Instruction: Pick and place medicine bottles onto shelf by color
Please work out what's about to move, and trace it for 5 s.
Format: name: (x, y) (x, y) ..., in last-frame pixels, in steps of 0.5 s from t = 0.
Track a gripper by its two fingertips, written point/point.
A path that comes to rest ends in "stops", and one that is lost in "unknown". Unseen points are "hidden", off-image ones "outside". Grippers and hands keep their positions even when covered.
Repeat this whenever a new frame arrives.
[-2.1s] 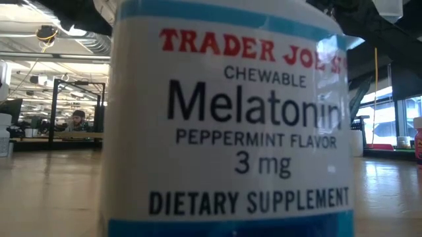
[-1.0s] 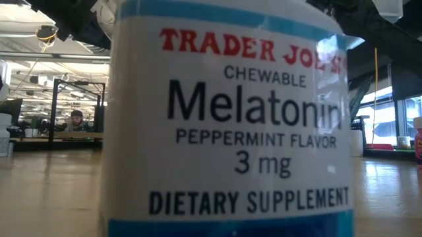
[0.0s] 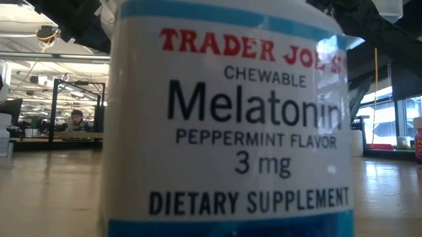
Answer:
robot's right gripper: (182, 100)/(186, 103) (181, 100)/(186, 103) (181, 100)/(186, 103) (183, 101)/(187, 103) (186, 89)/(191, 91) (196, 98)/(201, 99) (197, 98)/(201, 99) (195, 107)/(198, 107) (193, 113)/(196, 113) (190, 112)/(194, 112) (189, 111)/(193, 111)

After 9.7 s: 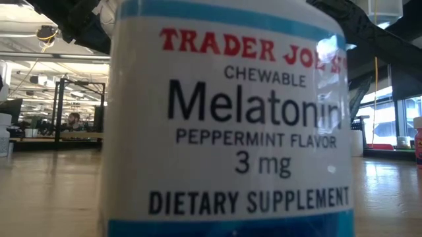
robot's right gripper: (188, 111)/(191, 112) (188, 111)/(191, 112) (186, 107)/(189, 108) (190, 101)/(193, 103) (191, 96)/(188, 100) (179, 100)/(178, 104) (180, 109)/(181, 112) (180, 109)/(182, 112) (180, 110)/(183, 112) (177, 109)/(180, 110) (183, 83)/(184, 86)

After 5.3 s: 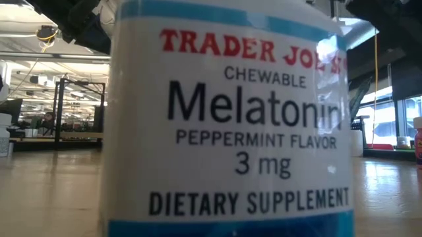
red medicine bottle with white cap: (421, 141) (421, 141) (421, 141) (421, 141) (421, 141) (421, 141) (421, 141) (421, 141) (421, 141) (413, 136) (394, 123)
robot's left gripper: (117, 51)/(119, 49) (117, 51)/(119, 49) (117, 51)/(119, 50) (116, 53)/(116, 50) (116, 53)/(116, 51) (116, 53)/(117, 51) (116, 52)/(118, 50) (116, 52)/(118, 50) (116, 52)/(118, 50) (116, 52)/(118, 50) (110, 51)/(106, 47)
robot's right gripper: (188, 50)/(189, 56) outside/(208, 14) outside/(248, 11) outside/(256, 1) (300, 5)/(308, 23) (351, 54)/(367, 61) (408, 98)/outside outside outside outside outside

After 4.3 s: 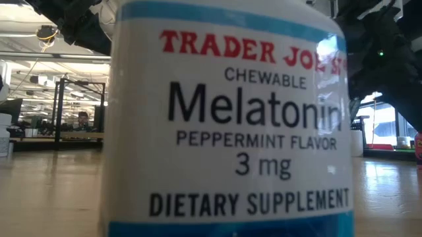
red medicine bottle with white cap: (421, 141) (401, 128) (382, 115) (363, 103) hidden hidden hidden hidden hidden hidden hidden
robot's left gripper: (116, 52)/(118, 50) (115, 53)/(113, 50) (108, 50)/(102, 46) (110, 51)/(106, 48) (111, 51)/(106, 48) (111, 51)/(106, 48) (111, 51)/(106, 48) (111, 51)/(106, 48) (111, 51)/(106, 48) (113, 53)/(110, 49) (135, 44)/(135, 40)
robot's right gripper: outside outside outside (351, 102)/(361, 109) (253, 78)/(257, 88) (217, 111)/(220, 116) (218, 132)/(219, 134) (212, 131)/(213, 134) (210, 107)/(212, 112) (213, 49)/(216, 58) outside

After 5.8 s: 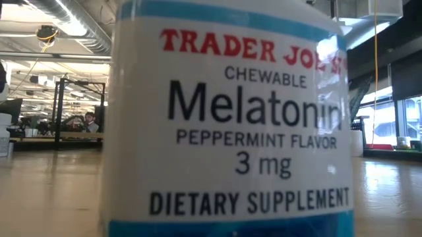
robot's left gripper: (182, 62)/(186, 57) (187, 73)/(191, 67) (192, 69)/(193, 62) (199, 66)/(199, 60) (201, 69)/(202, 60) (214, 105)/(218, 98) (218, 111)/(222, 107) (214, 130)/(218, 128) (207, 131)/(211, 127) (160, 102)/(159, 96) (125, 105)/(145, 103)
robot's right gripper: outside outside (285, 12)/(283, 23) (285, 11)/(283, 23) (285, 11)/(283, 23) (284, 11)/(282, 22) (284, 11)/(282, 22) (283, 10)/(282, 22) (283, 10)/(281, 21) (281, 8)/(280, 20) (281, 7)/(279, 19)

